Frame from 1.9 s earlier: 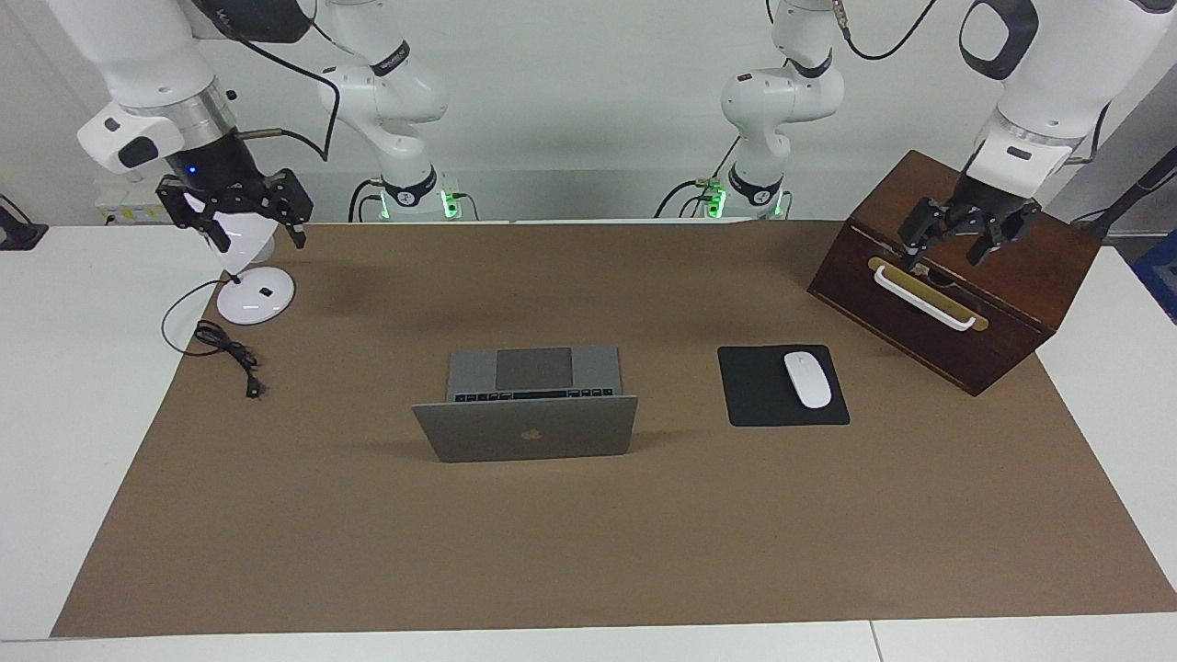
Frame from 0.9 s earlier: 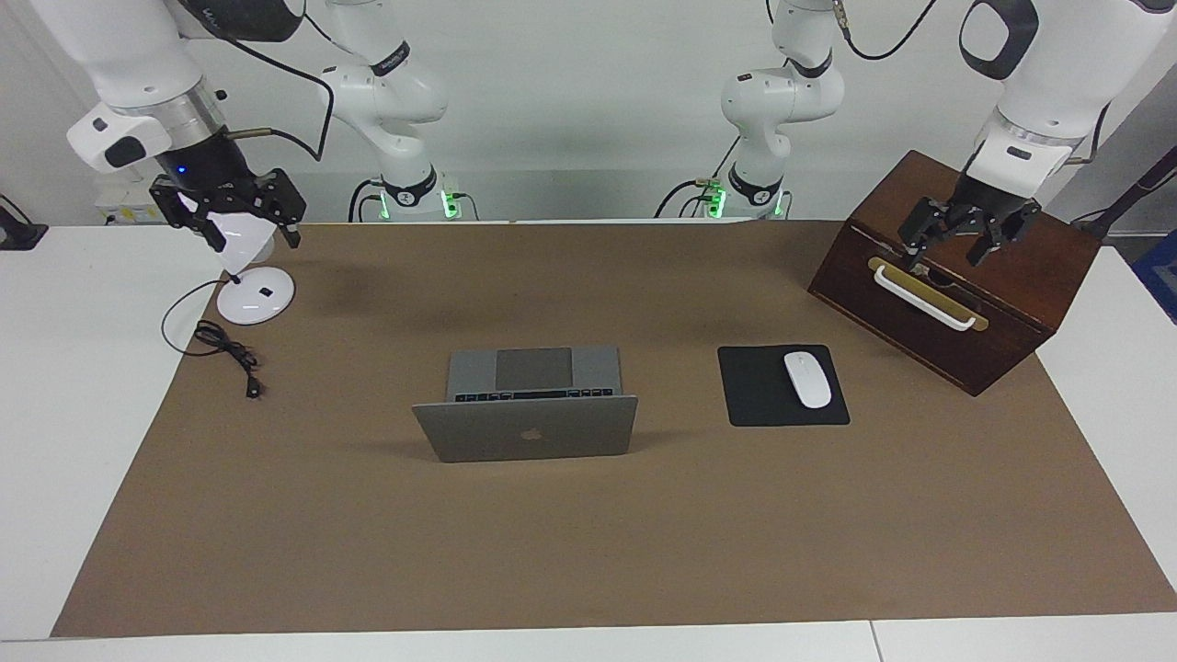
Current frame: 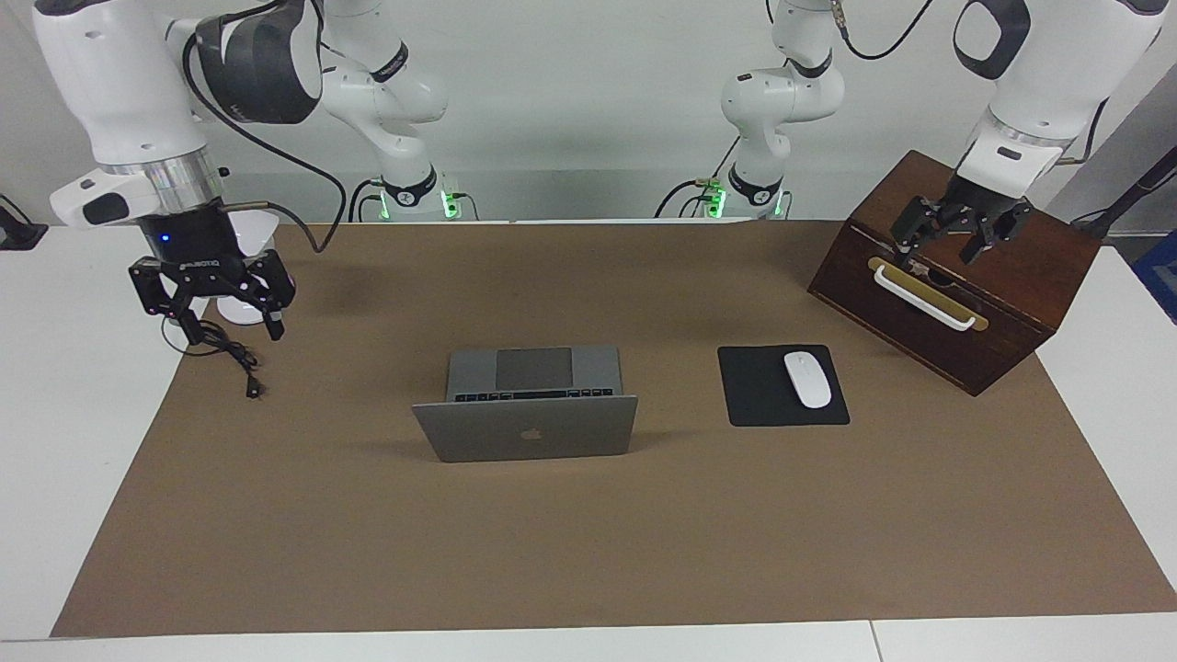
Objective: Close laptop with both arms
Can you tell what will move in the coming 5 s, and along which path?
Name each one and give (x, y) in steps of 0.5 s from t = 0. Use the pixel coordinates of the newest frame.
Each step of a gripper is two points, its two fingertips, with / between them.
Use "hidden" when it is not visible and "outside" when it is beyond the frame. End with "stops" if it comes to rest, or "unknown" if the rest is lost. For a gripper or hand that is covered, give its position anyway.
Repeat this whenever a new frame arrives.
robot's left gripper: (907, 259)/(967, 256) (924, 264)/(948, 263) (917, 282)/(918, 282) (815, 308)/(816, 308) (739, 312)/(740, 312) (679, 322)/(680, 322) (649, 339)/(650, 339) (626, 345)/(626, 346) (613, 354)/(613, 354) stops
robot's right gripper: (200, 342)/(275, 338) (201, 380)/(277, 374) (239, 416)/(308, 409) (315, 430)/(327, 428) (404, 433)/(404, 433) (468, 427)/(468, 427) (516, 421)/(516, 421) (506, 430)/(506, 430) (498, 433)/(499, 433) (492, 428)/(493, 428) (499, 403)/(500, 403)

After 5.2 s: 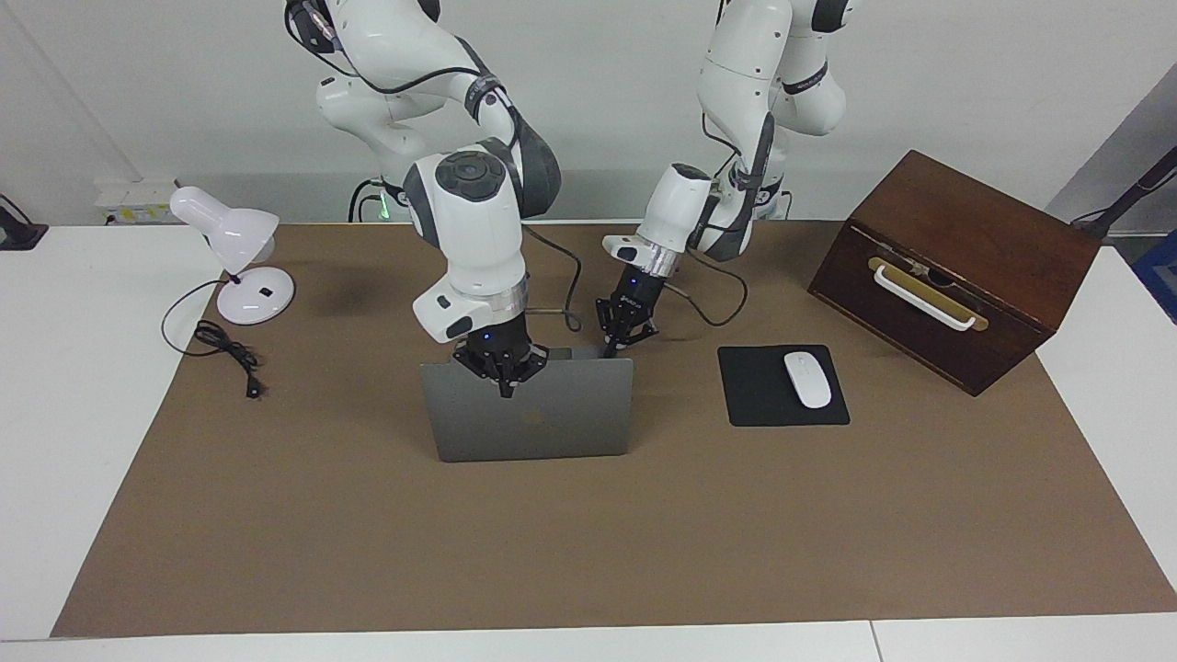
robot's right gripper: (506, 395)/(507, 395) (507, 385)/(507, 385) (506, 389)/(506, 389) (501, 397)/(502, 397) (503, 401)/(504, 401) (504, 402)/(504, 402) (505, 404)/(505, 404) (496, 420)/(497, 420) (409, 441)/(410, 441) (342, 382)/(361, 381) (225, 301)/(300, 299)

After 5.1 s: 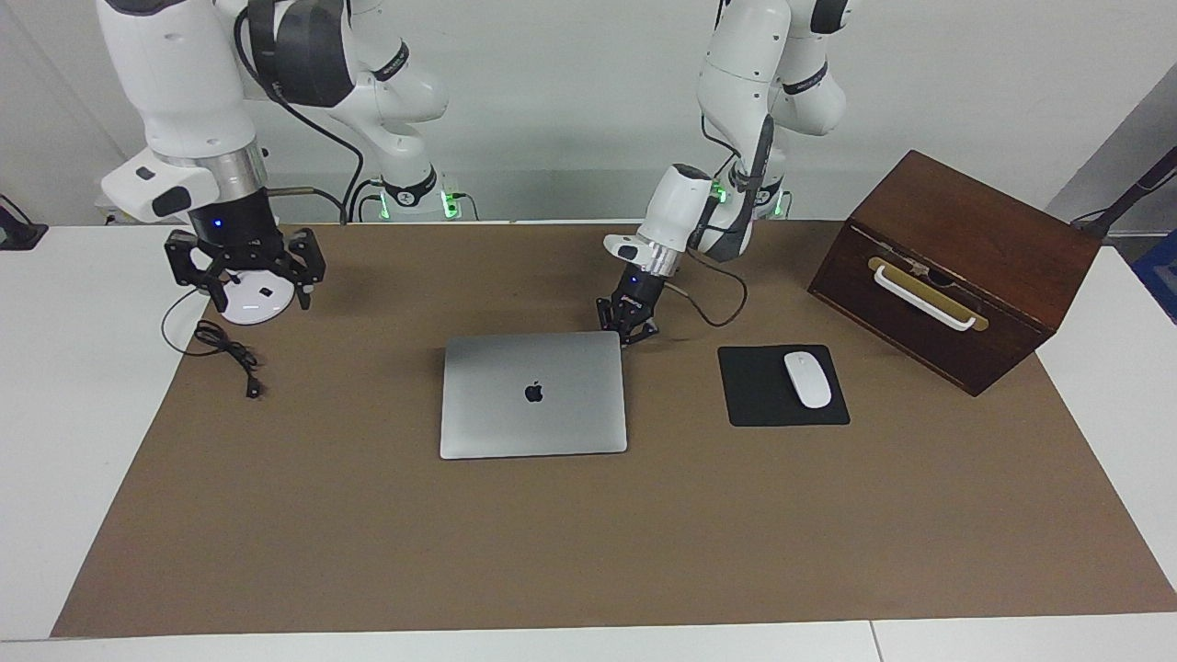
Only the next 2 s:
robot's left gripper: (609, 359)/(609, 359) (638, 354)/(638, 355) (705, 312)/(705, 312) (750, 283)/(754, 285) (802, 271)/(850, 285)
robot's right gripper: (221, 290)/(299, 288) (231, 262)/(303, 258) (233, 232)/(302, 230) (221, 231)/(291, 228) (220, 226)/(288, 224)

